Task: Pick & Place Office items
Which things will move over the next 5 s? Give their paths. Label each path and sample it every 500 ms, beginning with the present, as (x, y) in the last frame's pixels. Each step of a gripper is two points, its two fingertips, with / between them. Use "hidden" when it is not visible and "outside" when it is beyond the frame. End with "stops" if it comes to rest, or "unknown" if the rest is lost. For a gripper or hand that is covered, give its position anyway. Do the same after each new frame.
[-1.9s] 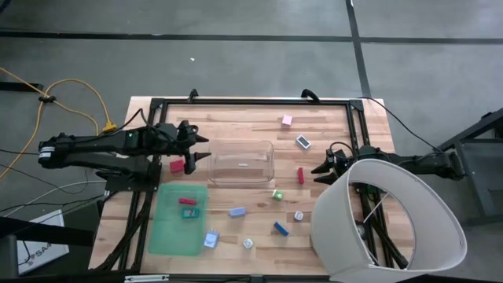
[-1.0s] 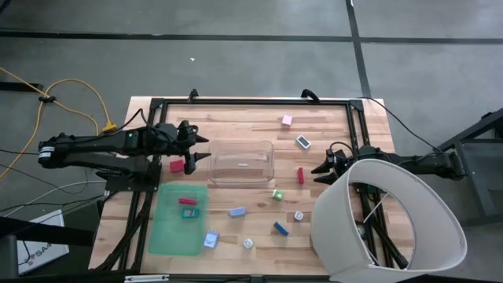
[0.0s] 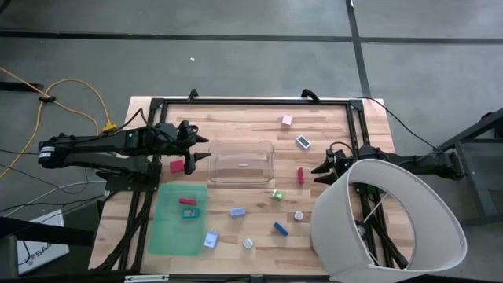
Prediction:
robot's right gripper: (314, 180)/(311, 173) (315, 177)/(312, 170) (316, 170)/(313, 163) (304, 170)/(304, 162) (299, 172)/(298, 164) (311, 166)/(311, 158) (303, 156)/(306, 149) (318, 152)/(324, 148) (324, 154)/(332, 154) (325, 160)/(333, 162) (322, 164)/(330, 167)

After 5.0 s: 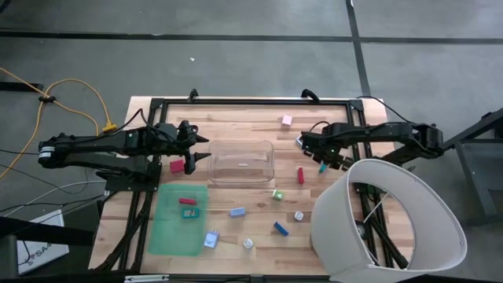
teal eraser: (325, 165) (325, 165) (325, 165) (325, 165) (324, 165) (324, 164) (324, 162) hidden (291, 138) (270, 137) (263, 138)
robot's right gripper: (322, 164)/(330, 167) (324, 166)/(331, 170) (322, 164)/(329, 168) (319, 164)/(326, 168) (321, 165)/(325, 167) (323, 166)/(325, 167) (323, 163)/(325, 164) (313, 153)/(315, 153) (292, 141)/(294, 140) (271, 140)/(272, 139) (266, 143)/(266, 141)

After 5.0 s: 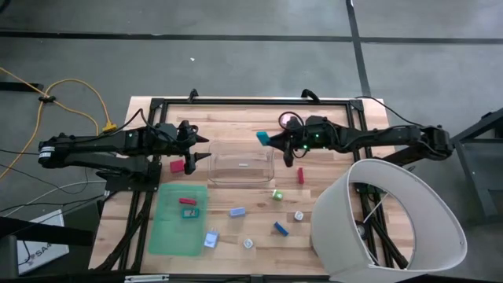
teal eraser: (263, 138) (253, 143) (251, 145) (251, 146) (250, 145) (250, 144) (250, 143) (250, 142) (250, 142) (249, 142) (232, 148)
robot's left gripper: (209, 141)/(211, 153) (214, 140)/(216, 152) (232, 151)/(231, 165) (238, 133)/(241, 146) (241, 134)/(242, 147) (246, 134)/(247, 147) (248, 134)/(249, 146) (248, 136)/(249, 144) (249, 139)/(249, 141) (248, 138)/(249, 141) (234, 139)/(234, 141)
robot's right gripper: (266, 143)/(266, 141) (256, 147)/(256, 145) (255, 149)/(254, 148) (254, 152)/(254, 150) (254, 149)/(254, 147) (253, 145)/(253, 143) (253, 146)/(253, 144) (253, 147)/(253, 144) (253, 147)/(253, 145) (254, 149)/(253, 143) (255, 151)/(256, 141)

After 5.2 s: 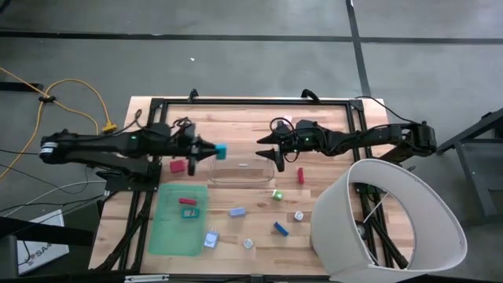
teal eraser: (221, 152) (193, 186) (184, 209) hidden hidden hidden (185, 227) stops
robot's left gripper: (219, 148)/(219, 150) (194, 182)/(194, 184) (187, 208)/(187, 211) (185, 223)/(185, 226) (185, 224)/(185, 228) (190, 217)/(190, 222) (203, 180)/(203, 185) (209, 140)/(212, 144) (208, 125)/(211, 128) stops
robot's right gripper: (256, 152)/(256, 143) (256, 153)/(257, 144) (256, 153)/(258, 144) (256, 149)/(258, 140) (256, 149)/(258, 141) (256, 149)/(258, 141) (263, 142)/(268, 134) (279, 138)/(284, 132) (299, 144)/(305, 137) (303, 142)/(309, 136) (302, 146)/(309, 140)

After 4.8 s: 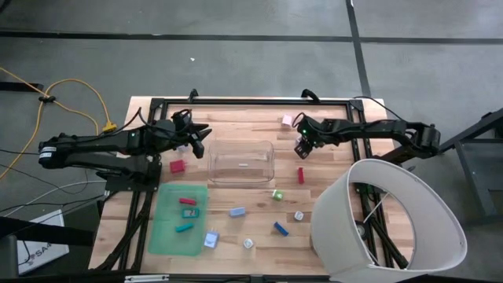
white eraser with dark label: (303, 142) (303, 142) (303, 142) (303, 142) (299, 140) (287, 140) (272, 146) (265, 156) (260, 163) (255, 164) (253, 164)
robot's left gripper: (208, 125)/(211, 128) (208, 125)/(211, 128) (208, 125)/(211, 128) (208, 125)/(211, 128) (208, 125)/(211, 128) (211, 122)/(214, 126) (216, 131)/(218, 136) (237, 153)/(237, 159) (239, 147)/(240, 153) (239, 156)/(239, 161) (237, 158)/(235, 163)
robot's right gripper: (302, 145)/(309, 138) (302, 146)/(309, 140) (303, 149)/(310, 143) (304, 148)/(309, 144) (300, 147)/(305, 143) (285, 143)/(287, 138) (273, 155)/(273, 150) (266, 167)/(264, 163) (264, 169)/(263, 166) (259, 170)/(258, 166) (259, 171)/(257, 167)

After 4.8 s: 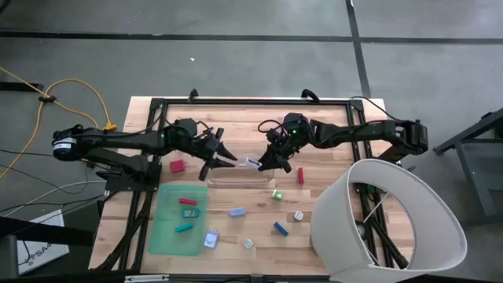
white eraser with dark label: (254, 164) (253, 165) (252, 166) (250, 168) (248, 170) (248, 171) (248, 171) (248, 170) (248, 168) (237, 173) (220, 182)
robot's left gripper: (237, 160)/(235, 165) (238, 155)/(236, 162) (239, 160)/(235, 168) (246, 161)/(243, 169) (246, 164)/(242, 172) (246, 164)/(242, 172) (245, 166)/(243, 171) (245, 165)/(243, 170) (245, 166)/(243, 170) (238, 163)/(237, 166) (217, 180)/(216, 183)
robot's right gripper: (258, 169)/(257, 165) (258, 173)/(256, 169) (257, 172)/(255, 168) (257, 174)/(255, 169) (255, 174)/(253, 170) (253, 175)/(251, 171) (253, 175)/(251, 172) (253, 175)/(250, 169) (255, 172)/(251, 165) (261, 169)/(257, 164) (263, 181)/(259, 175)

